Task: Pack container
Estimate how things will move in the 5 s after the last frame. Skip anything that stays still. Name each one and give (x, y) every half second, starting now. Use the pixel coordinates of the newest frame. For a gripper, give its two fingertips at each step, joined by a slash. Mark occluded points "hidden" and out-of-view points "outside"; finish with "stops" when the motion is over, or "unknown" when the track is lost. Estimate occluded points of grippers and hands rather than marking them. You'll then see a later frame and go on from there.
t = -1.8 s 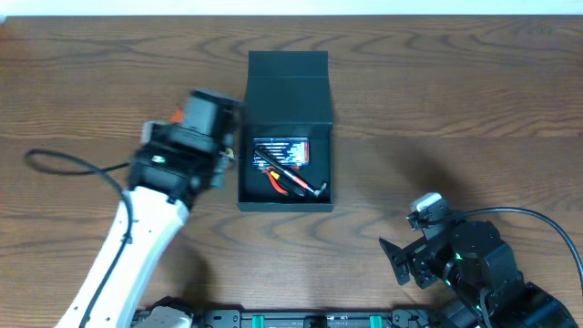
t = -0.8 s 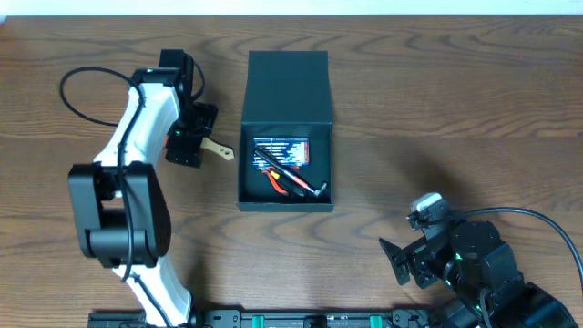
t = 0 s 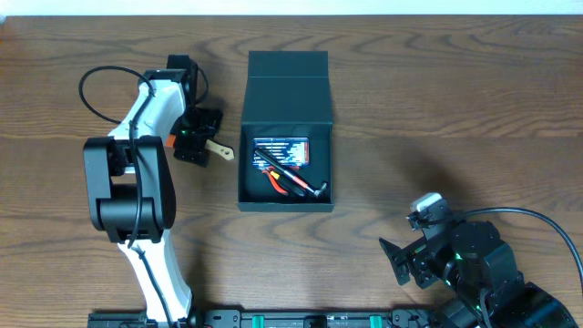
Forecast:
orange scraper with wooden handle: (193, 136) (191, 137) (189, 141) (168, 112) (249, 132) (280, 147) (287, 154) (289, 158) (288, 164) stops
robot's left gripper: (203, 164)/(216, 134) (208, 157)/(213, 146) (207, 152)/(209, 148) (190, 123)/(192, 118) (266, 132)/(269, 128) (305, 161)/(309, 157) (297, 174)/(300, 171) (306, 174)/(308, 170) (300, 183)/(318, 156) (250, 170)/(290, 136) (197, 199)/(246, 171)

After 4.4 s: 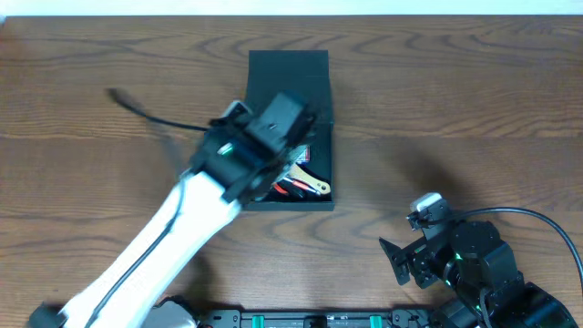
dark box with hinged lid: (287, 131) (287, 131) (287, 131) (287, 131) (287, 131) (287, 131) (287, 131) (287, 131) (287, 131) (288, 126) (286, 117)
robot's left gripper: (265, 171)/(300, 134) (207, 187)/(254, 158) (183, 213)/(236, 188) (174, 168)/(225, 140) (155, 103)/(156, 102) (178, 108)/(178, 108) (204, 116)/(204, 115) (222, 118)/(222, 118) (241, 114)/(241, 113) (247, 107)/(247, 106) (245, 95)/(245, 95)
robot's right gripper: (382, 241)/(425, 215) (382, 241)/(425, 215) (375, 233)/(419, 206) (368, 164)/(417, 149) (380, 83)/(393, 83) (367, 96)/(367, 96) (352, 111)/(352, 111) (343, 115)/(343, 115) (340, 112)/(340, 112) (325, 108)/(325, 108) (320, 89)/(320, 89)

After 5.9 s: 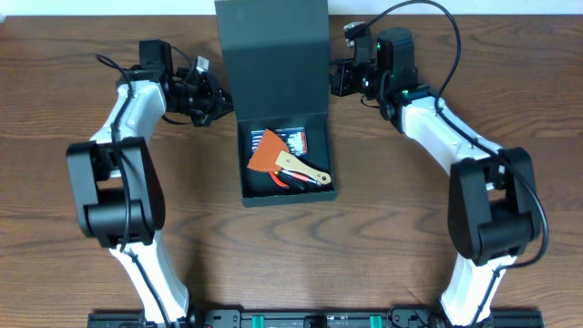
dark box with hinged lid: (279, 101) (276, 150) (275, 163) stops
robot's left gripper: (242, 102)/(242, 101) (231, 113)/(231, 112) (212, 134)/(213, 133) (185, 152)/(219, 137) (175, 157)/(216, 140) (139, 207)/(193, 196) (142, 268)/(196, 258) (143, 270)/(197, 261) (122, 235)/(178, 225) (141, 230)/(187, 217) (153, 238)/(196, 224)
robot's right gripper: (319, 66)/(319, 66) (310, 86)/(310, 86) (321, 113)/(321, 113) (317, 128)/(349, 118) (333, 142)/(376, 124) (389, 205)/(437, 172) (410, 248)/(459, 217) (410, 263)/(457, 234) stops

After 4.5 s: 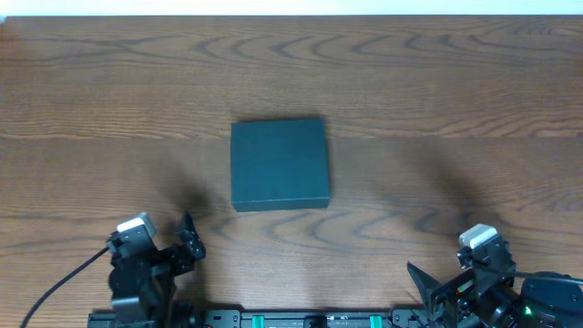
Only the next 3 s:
robot's left gripper: (141, 230)/(187, 217) (153, 238)/(196, 224) stops
robot's right gripper: (410, 265)/(457, 237) (410, 265)/(457, 237) (410, 265)/(457, 237) (416, 242)/(468, 220) (411, 227)/(457, 221) (409, 231)/(454, 227) (409, 231)/(454, 227)

